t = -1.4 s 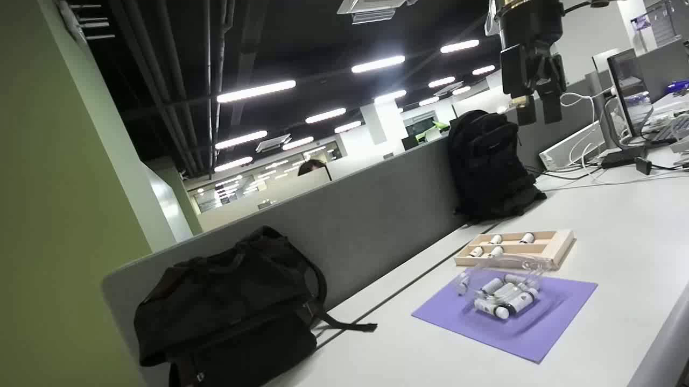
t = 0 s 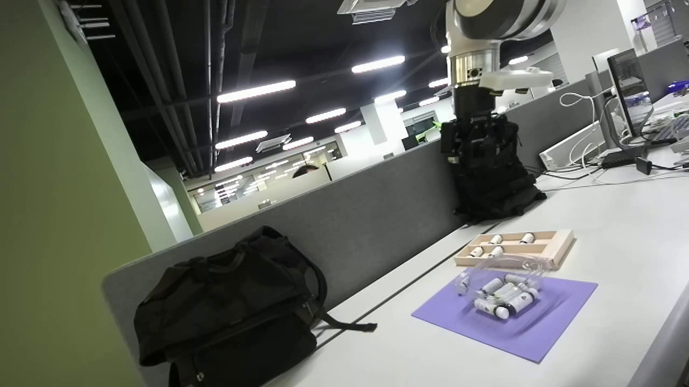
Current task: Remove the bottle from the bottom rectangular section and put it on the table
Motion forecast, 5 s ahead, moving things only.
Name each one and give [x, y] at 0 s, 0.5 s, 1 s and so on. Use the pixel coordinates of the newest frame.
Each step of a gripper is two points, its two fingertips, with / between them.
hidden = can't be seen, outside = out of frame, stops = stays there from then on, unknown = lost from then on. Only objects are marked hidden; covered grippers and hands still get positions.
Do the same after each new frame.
small white bottle: [496, 253] [496, 253] [496, 253] [496, 253] [496, 253] [496, 253] [496, 253] [496, 253] [481, 248] [460, 241] [445, 244]
gripper: [488, 167]/[458, 174] [455, 183]/[423, 189] [449, 187]/[418, 192] [471, 187]/[441, 190] [509, 212]/[478, 214] [515, 234]/[485, 232] [504, 248]/[476, 244] [510, 263]/[485, 260] [498, 261]/[486, 260] [476, 242]/[465, 241] [447, 248]/[435, 248]

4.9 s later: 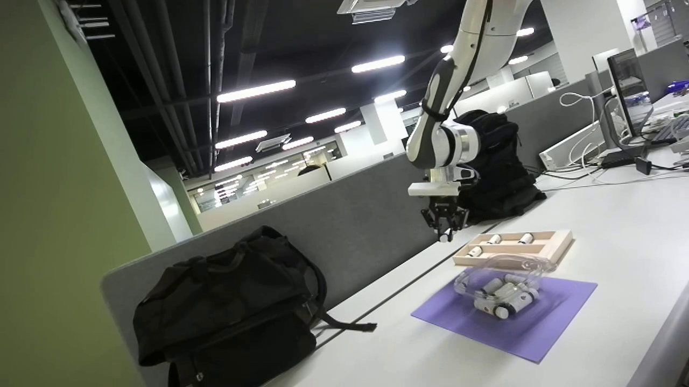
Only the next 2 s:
small white bottle: [445, 236] [445, 263] [452, 285] [459, 286] [465, 288]
small white bottle: [462, 284] [462, 284] [463, 284] [472, 282] [480, 281]
gripper: [452, 242]/[440, 241] [443, 271]/[430, 271] [460, 288]/[446, 289] [466, 286]/[452, 288] [474, 281]/[446, 285]

